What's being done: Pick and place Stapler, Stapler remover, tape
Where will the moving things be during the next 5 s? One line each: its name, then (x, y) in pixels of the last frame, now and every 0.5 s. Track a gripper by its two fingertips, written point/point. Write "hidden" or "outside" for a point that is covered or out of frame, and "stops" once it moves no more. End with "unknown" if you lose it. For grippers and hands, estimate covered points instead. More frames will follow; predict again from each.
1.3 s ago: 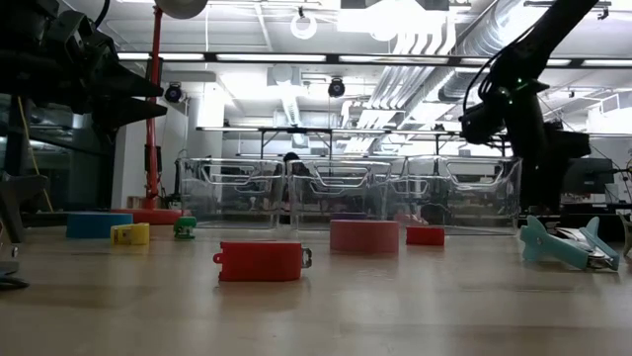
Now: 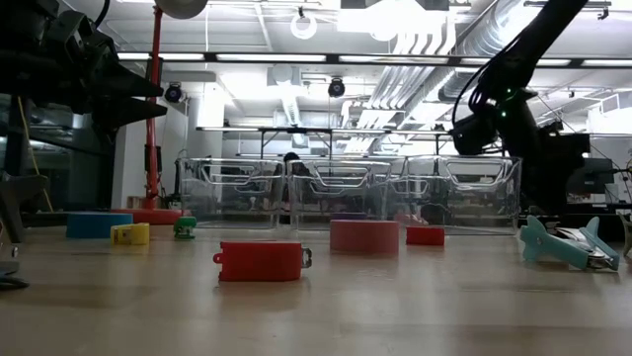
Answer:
small red stapler: hidden hidden hidden hidden hidden hidden hidden hidden (549, 199) (489, 163) (434, 95)
robot's right gripper: (559, 215)/(569, 216) (564, 216)/(577, 217) (563, 217)/(575, 219) (566, 220)/(579, 222) (565, 224)/(580, 226) (565, 229)/(573, 230) (565, 229)/(570, 229) (562, 220)/(567, 221) (541, 198)/(545, 199) (477, 160)/(479, 160) (428, 89)/(429, 89)

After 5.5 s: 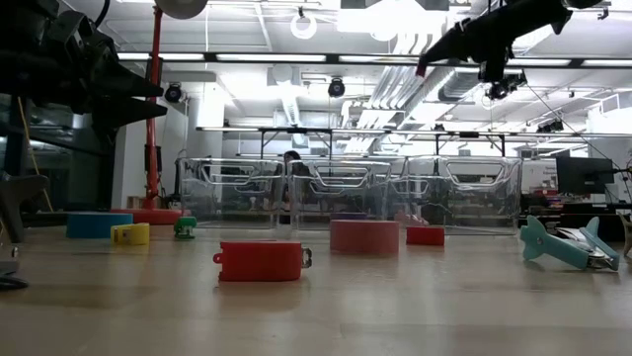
small red stapler: (422, 67) (398, 45) (374, 26) (342, 11) (340, 6) (336, 1) hidden hidden hidden hidden hidden
robot's left gripper: (165, 111)/(162, 95) (169, 93)/(165, 75) (179, 45)/(175, 24) outside outside outside outside outside outside outside (327, 4)/(330, 1)
robot's right gripper: (417, 60)/(417, 60) (395, 37)/(396, 37) (371, 17)/(371, 16) (340, 3)/(341, 2) outside outside outside stops

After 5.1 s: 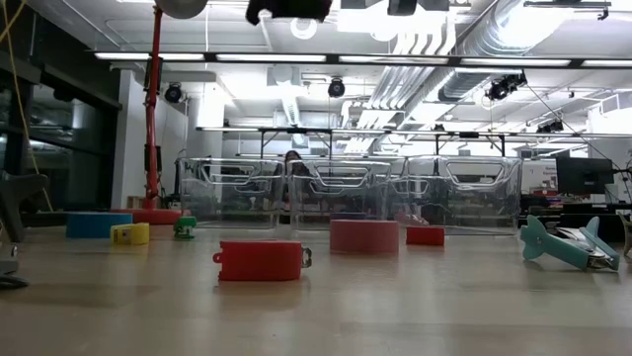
small red stapler: hidden hidden (252, 119) (244, 152) (242, 189) (240, 220) stops
robot's left gripper: (321, 14)/(324, 12) (284, 80)/(288, 78) (255, 117)/(258, 115) (244, 159)/(248, 158) (238, 184)/(247, 182) (235, 177)/(248, 174) (196, 138)/(210, 135) (156, 134)/(171, 133) (112, 165)/(129, 165) (85, 194)/(105, 192) (69, 213)/(89, 213)
robot's right gripper: outside outside (340, 1)/(344, 12) (348, 17)/(353, 26) (354, 31)/(359, 37) (356, 34)/(360, 39) (374, 55)/(378, 60) (396, 70)/(397, 74) (416, 69)/(417, 74) (434, 68)/(436, 73) (432, 67)/(434, 72)

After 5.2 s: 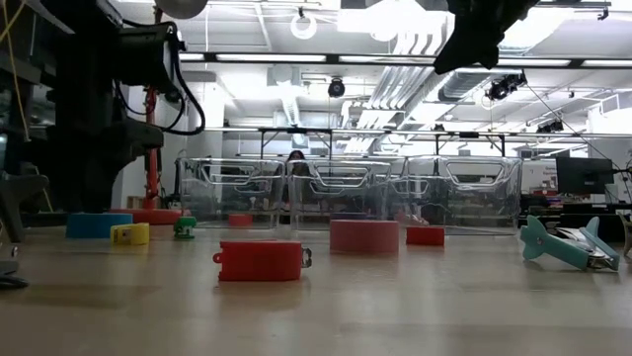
blue tape roll: (100, 224) (121, 217) (232, 126) (297, 28) (317, 2) (321, 0) (322, 0) (324, 1) (329, 12) (344, 70) (351, 126)
robot's left gripper: (81, 219)/(96, 217) (100, 222)/(104, 221) (227, 144)/(229, 142) (298, 25)/(299, 23) outside outside outside outside (310, 8)/outside (295, 43)/(305, 36) (290, 49)/(301, 42)
robot's right gripper: (432, 67)/(434, 72) (432, 67)/(434, 72) (421, 44)/(422, 52) (400, 3)/(399, 13) outside outside outside outside outside (350, 68)/(350, 70) (346, 141)/(347, 143)

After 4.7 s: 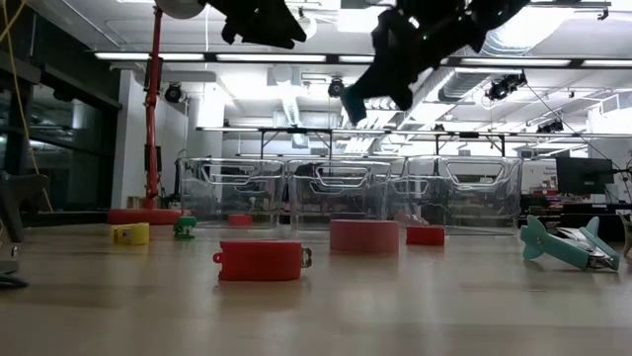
blue tape roll: (353, 104) (350, 140) (347, 177) (340, 208) (315, 220) stops
clear plastic bin: (456, 195) (456, 195) (456, 195) (456, 195) (456, 195) (456, 195) (456, 195) (456, 195) (449, 195) (441, 196) (437, 197)
robot's left gripper: (293, 44)/(304, 37) (284, 59)/(295, 53) (280, 66)/(291, 59) (280, 66)/(291, 59) (281, 66)/(292, 59) (281, 66)/(292, 59) (281, 67)/(292, 60) (280, 69)/(290, 63) stops
robot's right gripper: (349, 95)/(349, 97) (348, 159)/(349, 160) (347, 160)/(353, 166) (375, 136)/(383, 145) (485, 124)/(483, 130) (603, 142)/(580, 149) (626, 149)/(591, 162) (536, 148)/(502, 157) (503, 188)/(475, 185) (446, 189)/(434, 180) (458, 156)/(444, 154)

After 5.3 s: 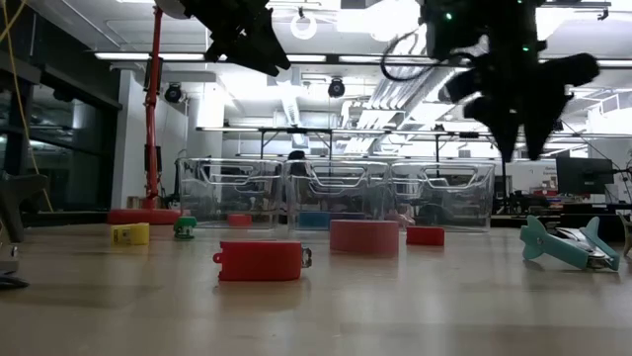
black stapler: (587, 228) (587, 228) (587, 228) (587, 228) (587, 228) (587, 228) (569, 219) (479, 172) (390, 125) (347, 56) (321, 11)
robot's left gripper: (278, 72)/(288, 66) (278, 72)/(288, 66) (278, 73)/(288, 66) (279, 73)/(288, 67) (282, 72)/(289, 64) (283, 72)/(289, 65) (278, 78)/(284, 71) (278, 77)/(284, 70) (281, 74)/(288, 66) (294, 56)/(302, 46) (311, 17)/(320, 4)
robot's right gripper: (537, 161)/(513, 163) (611, 183)/(574, 186) (601, 191)/(555, 191) (602, 192)/(560, 194) (596, 214)/(552, 207) (612, 240)/(558, 233) (618, 243)/(577, 238) (546, 227)/(524, 226) (371, 115)/(366, 120) (318, 28)/(317, 39) outside

